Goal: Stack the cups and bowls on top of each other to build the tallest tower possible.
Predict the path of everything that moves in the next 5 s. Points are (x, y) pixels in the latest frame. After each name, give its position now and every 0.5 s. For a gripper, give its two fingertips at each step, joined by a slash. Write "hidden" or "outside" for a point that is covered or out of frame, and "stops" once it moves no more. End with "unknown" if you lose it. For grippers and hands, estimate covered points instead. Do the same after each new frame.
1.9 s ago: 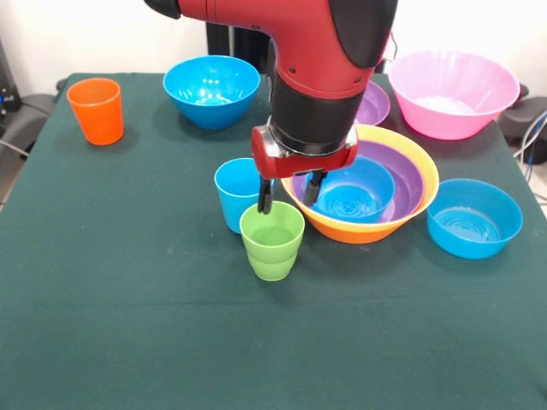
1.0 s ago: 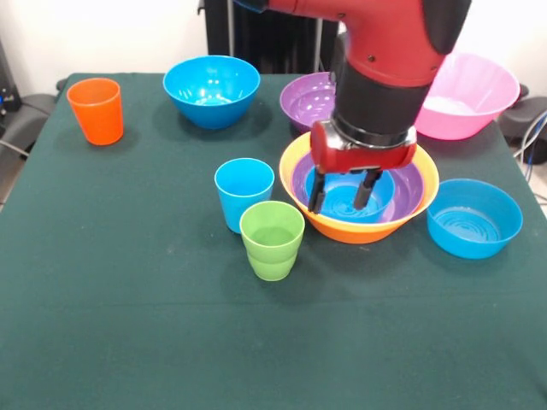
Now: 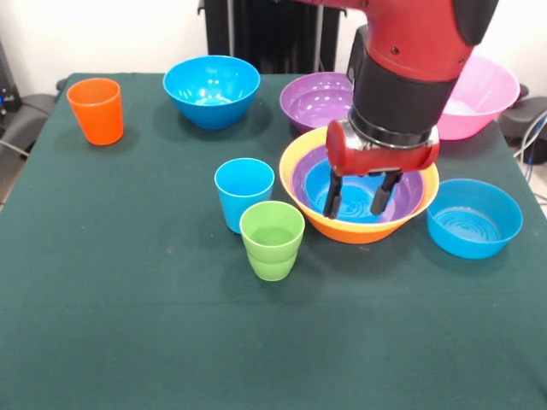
gripper: (375, 213)/(341, 216) (376, 235)/(343, 238) (374, 233)/(342, 233) (394, 222)/(361, 220) (406, 213)/(370, 211) (409, 204)/(373, 202) (407, 182)/(371, 178) (399, 158)/(363, 151) (389, 178)/(353, 171) (383, 194)/(348, 188) (387, 194)/(355, 188)

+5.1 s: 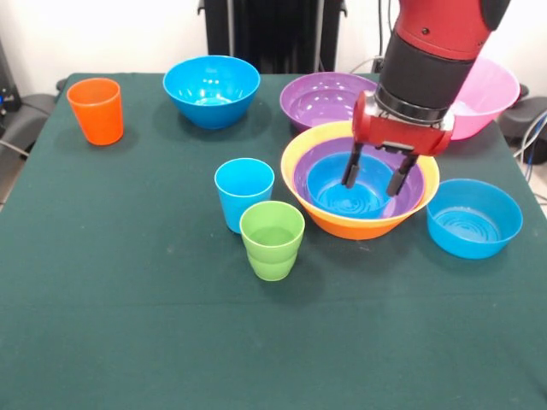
translucent blue bowl: (351, 187) (351, 187) (351, 187) (348, 185) (348, 185) (347, 184) (344, 184) (338, 184) (333, 184) (336, 179) (349, 151)
large orange bowl: (360, 180) (360, 180) (360, 180) (360, 180) (360, 180) (360, 180) (359, 180) (353, 179) (348, 179) stops
purple bowl: (359, 179) (359, 179) (359, 179) (356, 179) (356, 179) (356, 179) (355, 179) (350, 179) (345, 179) stops
gripper: (390, 192)/(358, 186) (408, 190)/(376, 183) (396, 197)/(366, 190) (392, 199)/(362, 193) (391, 199)/(362, 192) (385, 203)/(357, 197) (380, 205)/(353, 199) (372, 204)/(362, 202) (367, 204)/(367, 204) (374, 198)/(374, 198) (391, 169)/(391, 169)

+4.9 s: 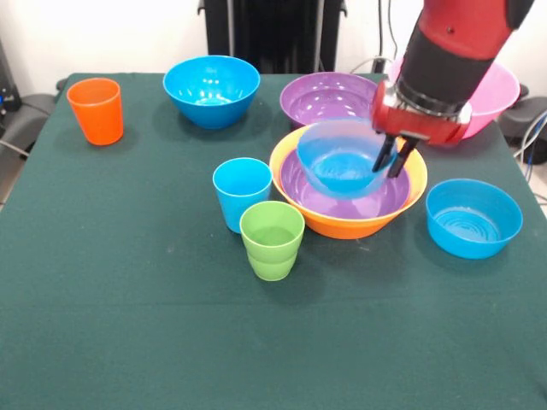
translucent blue bowl: (347, 159) (357, 122) (355, 100) (306, 98) (277, 97) (280, 96) (280, 99) (277, 112) (277, 126) (276, 136) (274, 145)
gripper: (388, 176)/(388, 176) (402, 139)/(402, 139) (403, 118)/(403, 118) (351, 121)/(351, 121) (323, 120)/(323, 120) (329, 120)/(329, 120) (330, 121)/(330, 121) (325, 134)/(325, 134) (324, 146)/(324, 146) (320, 155)/(320, 155) (316, 163)/(316, 163)

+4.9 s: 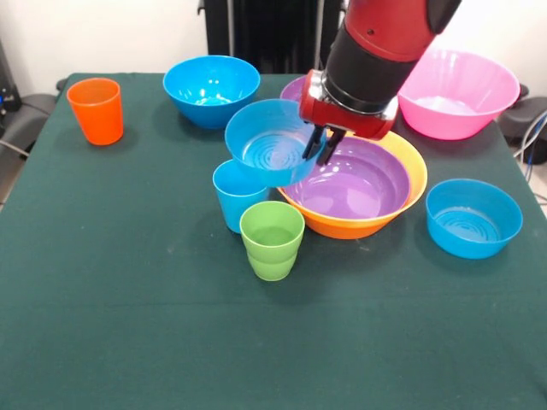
translucent blue bowl: (275, 143) (271, 153) (270, 158) (271, 160) (272, 163) (274, 167) (274, 169) (274, 171) (274, 175) stops
gripper: (317, 161)/(317, 161) (312, 171)/(312, 171) (311, 176)/(311, 176) (311, 177)/(311, 177) (314, 179)/(314, 179) (315, 188)/(315, 188) (315, 189)/(315, 189) (315, 192)/(315, 192) (316, 194)/(316, 194) (316, 196)/(316, 196) (331, 200)/(300, 192)

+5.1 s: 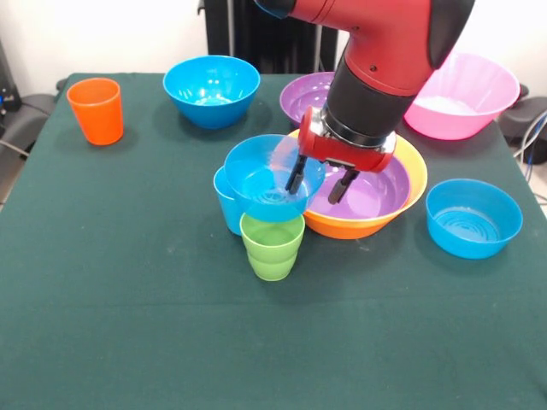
gripper: (331, 200)/(300, 192) (330, 197)/(299, 189) (330, 194)/(300, 186) (337, 192)/(306, 184) (349, 181)/(317, 173) (366, 161)/(334, 152) (384, 145)/(351, 135) (411, 141)/(374, 131) (462, 178)/(419, 171) (471, 224)/(427, 228) (443, 229)/(400, 239)

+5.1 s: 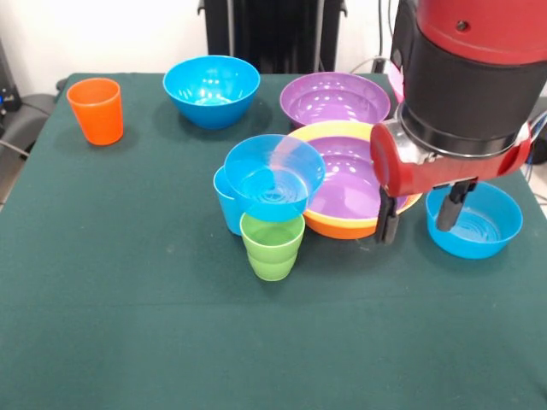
gripper: (443, 228)/(399, 237) (457, 217)/(411, 227) (456, 190)/(405, 199) (370, 138)/(306, 143) (237, 63)/(162, 63) (106, 44)/(33, 46) (75, 99)/(13, 110) (115, 130)/(66, 145) (107, 118)/(69, 145) (86, 118)/(59, 153) (78, 167)/(50, 200)

